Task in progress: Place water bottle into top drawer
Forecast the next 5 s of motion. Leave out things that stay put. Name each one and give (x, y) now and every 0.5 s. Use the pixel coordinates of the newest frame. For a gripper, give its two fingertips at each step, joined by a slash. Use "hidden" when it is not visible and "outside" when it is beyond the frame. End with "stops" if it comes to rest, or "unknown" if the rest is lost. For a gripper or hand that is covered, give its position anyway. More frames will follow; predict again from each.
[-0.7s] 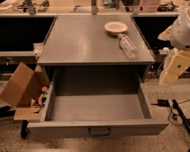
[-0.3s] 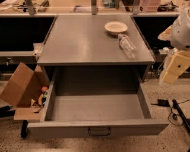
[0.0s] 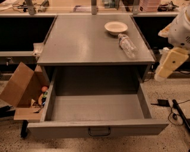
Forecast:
clear plastic water bottle: (128, 46) (128, 46) (128, 46) (128, 46) (128, 46) (128, 46) (128, 46) (126, 45) (125, 45) (124, 43) (124, 40)
robot gripper: (158, 79)/(158, 71) (146, 64)/(147, 56) (140, 57)/(140, 51) (135, 56)/(136, 49) (131, 54)/(132, 47) (127, 51)/(128, 44) (122, 48)/(124, 41) (122, 50)/(123, 43) (121, 51)/(123, 44) (121, 49)/(123, 43) (122, 47)/(123, 41)

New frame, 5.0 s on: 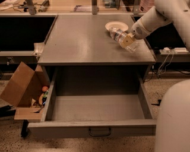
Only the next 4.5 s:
clear plastic water bottle: (124, 40) (122, 40) (119, 46) (114, 59) (111, 70) (111, 79) (111, 91) (111, 95) (109, 97) (108, 98)
robot gripper: (122, 47)/(123, 41) (120, 47)/(122, 41) (118, 54)/(120, 47) (115, 67)/(117, 59) (113, 79)/(114, 70) (113, 87)/(114, 79) (113, 98)/(114, 90) (112, 102)/(114, 94) (111, 105)/(113, 95) (110, 106)/(111, 95)

